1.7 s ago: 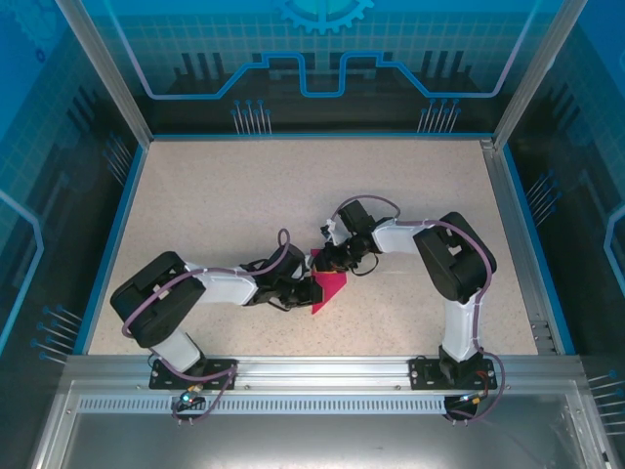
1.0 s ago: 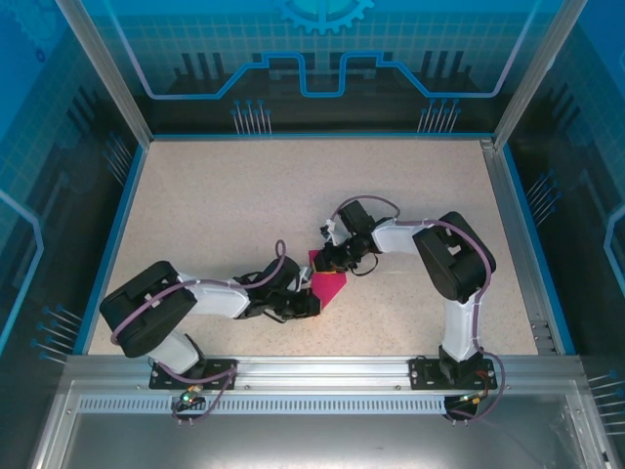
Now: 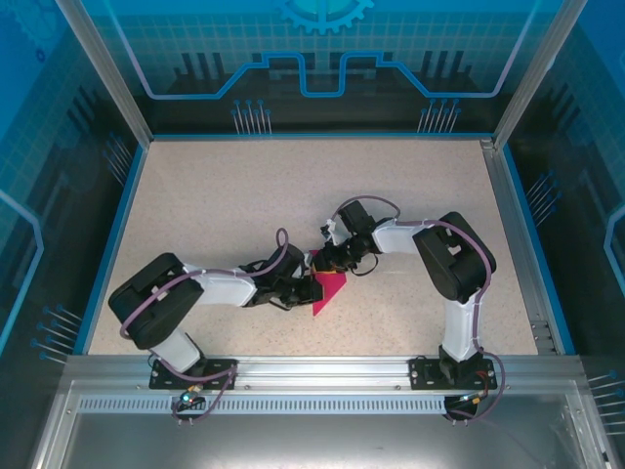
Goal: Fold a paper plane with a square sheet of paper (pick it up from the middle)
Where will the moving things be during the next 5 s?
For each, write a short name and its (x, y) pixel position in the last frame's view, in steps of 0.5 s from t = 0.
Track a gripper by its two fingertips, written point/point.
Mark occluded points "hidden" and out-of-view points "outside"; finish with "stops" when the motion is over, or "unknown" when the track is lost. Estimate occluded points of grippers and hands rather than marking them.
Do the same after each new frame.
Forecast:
robot's left gripper: (320, 297)/(322, 296) (318, 297)/(318, 297) (318, 297)/(318, 297) (318, 298)/(318, 298) (319, 299)/(319, 299) (319, 299)/(319, 299) (319, 300)/(319, 300) (314, 307)/(314, 307) (311, 301)/(315, 300) (320, 297)/(324, 295) (314, 305)/(320, 302)
robot's right gripper: (314, 271)/(319, 272) (324, 263)/(329, 263) (319, 282)/(320, 282) (320, 282)/(322, 282) (326, 266)/(328, 266) (332, 249)/(334, 250) (345, 238)/(349, 239) (325, 271)/(328, 271) (325, 277)/(327, 278) stops

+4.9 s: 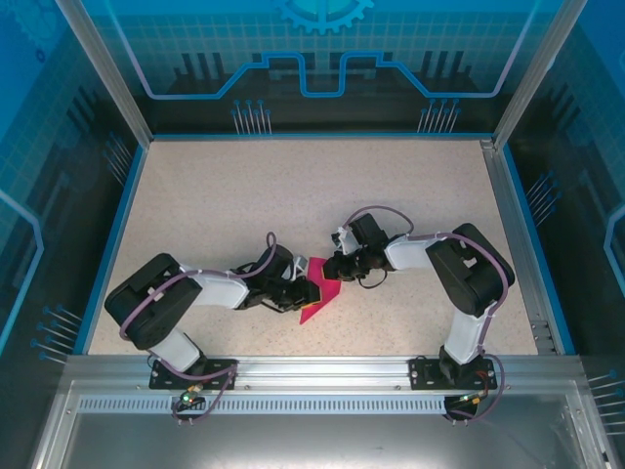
robot's left gripper: (316, 302)/(321, 300) (306, 317)/(313, 313) (305, 316)/(311, 313) (310, 305)/(316, 303) (311, 315)/(317, 313) (299, 327)/(306, 326) (297, 292)/(307, 291) (300, 289)/(311, 289) stops
robot's right gripper: (323, 277)/(326, 277) (326, 280)/(330, 280) (317, 278)/(321, 278) (319, 285)/(323, 285) (319, 285)/(322, 285) (318, 285)/(322, 285) (330, 272)/(338, 272) (337, 289)/(348, 291) (332, 291)/(344, 294) stops

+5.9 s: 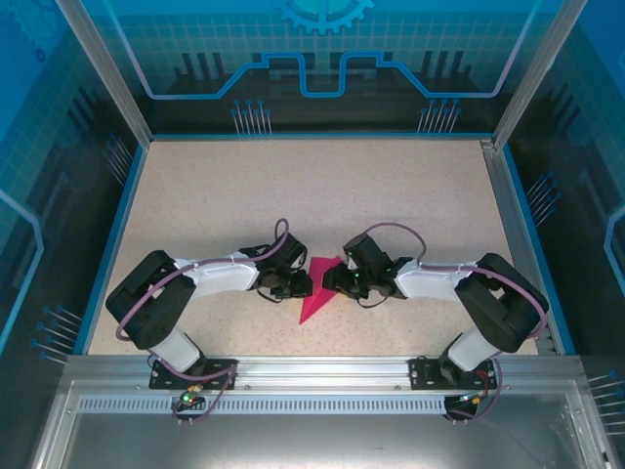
folded pink paper: (319, 282) (318, 282) (319, 278) (361, 264) (354, 272) (340, 277) (327, 282) stops
robot's left gripper: (302, 294)/(309, 293) (302, 294)/(309, 293) (302, 293)/(311, 291) (276, 275)/(292, 272) (253, 280)/(270, 275) (248, 287)/(267, 281) (271, 289)/(289, 281) (276, 291)/(293, 282) (282, 291)/(299, 281) (290, 289)/(307, 280) (294, 288)/(310, 279)
robot's right gripper: (324, 284)/(334, 288) (319, 281)/(327, 284) (320, 280)/(321, 281) (357, 248)/(358, 247) (354, 264)/(356, 263) (297, 285)/(317, 276) (334, 275)/(344, 275) (330, 278)/(338, 278) (336, 284)/(340, 285) (341, 277)/(350, 278) (327, 291)/(330, 291)

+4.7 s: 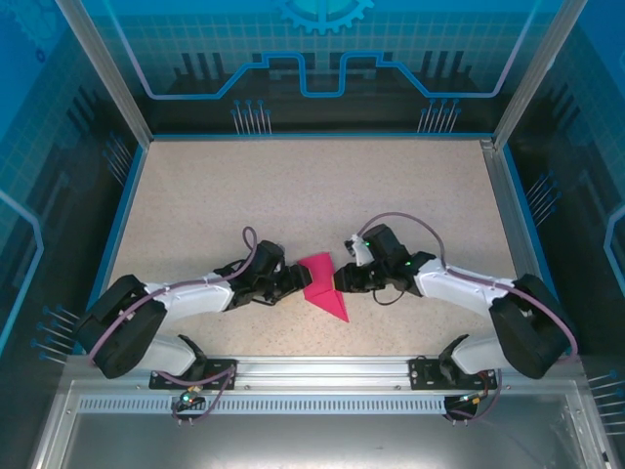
robot's left gripper: (292, 288)/(309, 280) (294, 288)/(311, 279) (299, 287)/(316, 278) (306, 287)/(321, 278) (318, 278)/(324, 275) (323, 274)/(324, 274) (323, 276)/(324, 275) (322, 276)/(323, 276) (321, 278)/(322, 277) (320, 278)/(324, 276) (300, 268)/(315, 260)
robot's right gripper: (334, 284)/(338, 284) (331, 290)/(333, 290) (335, 291)/(338, 291) (335, 290)/(338, 291) (337, 288)/(341, 289) (348, 286)/(355, 285) (337, 304)/(348, 294) (331, 304)/(339, 295) (331, 300)/(337, 294) (336, 296)/(336, 296) (338, 297)/(338, 297)

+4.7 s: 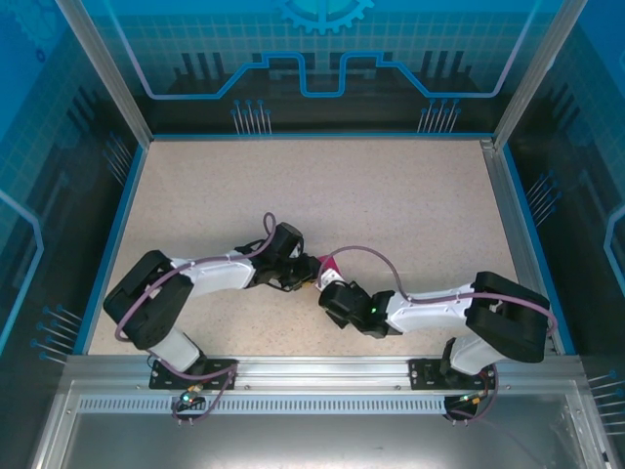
robot's left gripper: (313, 280)/(322, 275) (294, 266)/(308, 258) (301, 270)/(313, 263) (311, 275)/(323, 269) (321, 279)/(332, 275) (326, 282)/(337, 278) (332, 277)/(342, 273) stops
robot's right gripper: (338, 296)/(338, 296) (338, 295)/(338, 295) (333, 298)/(333, 298) (333, 293)/(334, 293) (333, 293)/(334, 294) (334, 290)/(335, 291) (337, 291)/(340, 292) (339, 292)/(339, 292) (335, 290)/(336, 290) (331, 294)/(338, 293) (335, 293)/(347, 286)

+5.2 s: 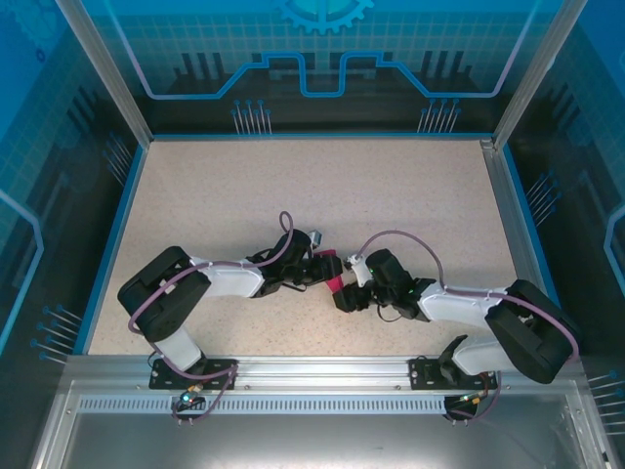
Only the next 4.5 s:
robot's right gripper: (334, 296)/(346, 288) (334, 299)/(343, 293) (335, 294)/(335, 293) (335, 292)/(335, 292) (337, 291)/(337, 291) (338, 290)/(338, 290) (338, 290)/(338, 290) (342, 291)/(345, 292) (345, 296)/(345, 296) (347, 299)/(349, 299)

